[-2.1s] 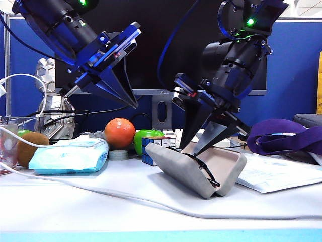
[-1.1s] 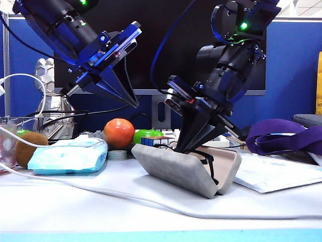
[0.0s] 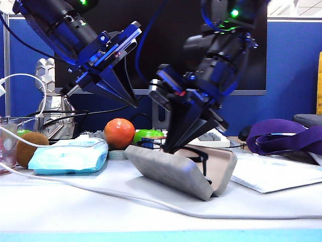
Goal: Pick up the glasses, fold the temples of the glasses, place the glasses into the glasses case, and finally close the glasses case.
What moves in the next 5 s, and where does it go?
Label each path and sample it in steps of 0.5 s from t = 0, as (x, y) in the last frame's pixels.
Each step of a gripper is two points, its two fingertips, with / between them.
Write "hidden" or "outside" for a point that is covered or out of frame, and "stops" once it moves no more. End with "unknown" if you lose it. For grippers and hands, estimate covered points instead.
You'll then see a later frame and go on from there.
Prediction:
black-framed glasses: (175, 160) (172, 162) (172, 163) (172, 163) (172, 163) (188, 167) (187, 169) (187, 169) (187, 169) hidden hidden
gray glasses case: (182, 170) (181, 170) (182, 170) (182, 170) (182, 170) (181, 168) (178, 171) (177, 172) (181, 172) (179, 171) (184, 162)
robot's left gripper: (139, 107)/(139, 107) (139, 107)/(139, 107) (139, 107)/(139, 107) (139, 107)/(139, 107) (125, 124)/(125, 124) (137, 148)/(137, 148) (150, 152)/(150, 152) (140, 162)/(140, 162) (150, 176)/(150, 176) (168, 157)/(168, 157) (172, 154)/(172, 154)
robot's right gripper: (166, 150)/(168, 151) (162, 153)/(164, 154) (156, 148)/(167, 156) (161, 135)/(172, 142) (196, 143)/(197, 143) (194, 155)/(194, 155) (195, 158)/(195, 158) (190, 158)/(191, 158) (191, 158)/(191, 159) (180, 151)/(180, 151) (183, 142)/(183, 142)

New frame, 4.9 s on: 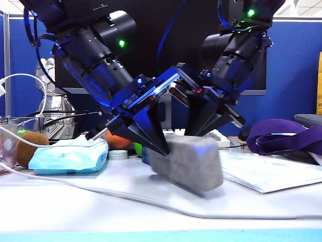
gray glasses case: (185, 163) (175, 159) (170, 163) (172, 169) (172, 169) (162, 170) (141, 180) (138, 181) (142, 180) (154, 176) (170, 171)
white cable: (153, 202) (153, 202) (153, 202) (153, 202) (153, 202) (153, 202) (153, 205) (153, 205) (153, 202) (153, 195) (153, 191)
robot's left gripper: (172, 154)/(172, 154) (166, 145)/(166, 145) (155, 143)/(155, 143) (147, 134)/(147, 134) (120, 39)/(120, 39) outside outside outside outside outside outside
robot's right gripper: (182, 142)/(183, 142) (177, 137)/(177, 138) (176, 137)/(176, 138) (171, 136)/(172, 137) (168, 135)/(168, 135) (137, 146)/(138, 147) (126, 119)/(127, 119) (96, 125)/(97, 125) (111, 170)/(112, 171) (159, 180)/(160, 180) (175, 162)/(176, 162)

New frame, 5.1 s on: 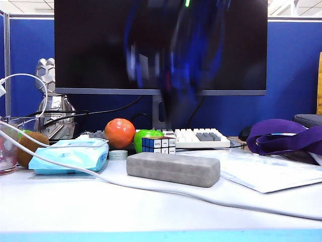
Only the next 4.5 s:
robot's left gripper: outside outside outside (13, 51)/(13, 51) (32, 92)/(32, 92) (11, 101)/(11, 101) outside outside stops
robot's right gripper: (168, 126)/(168, 126) outside outside (284, 90)/(285, 90) (296, 143)/(297, 143) (297, 143)/(298, 143) (298, 145)/(299, 145) (298, 144)/(299, 144) (299, 146)/(300, 146) outside

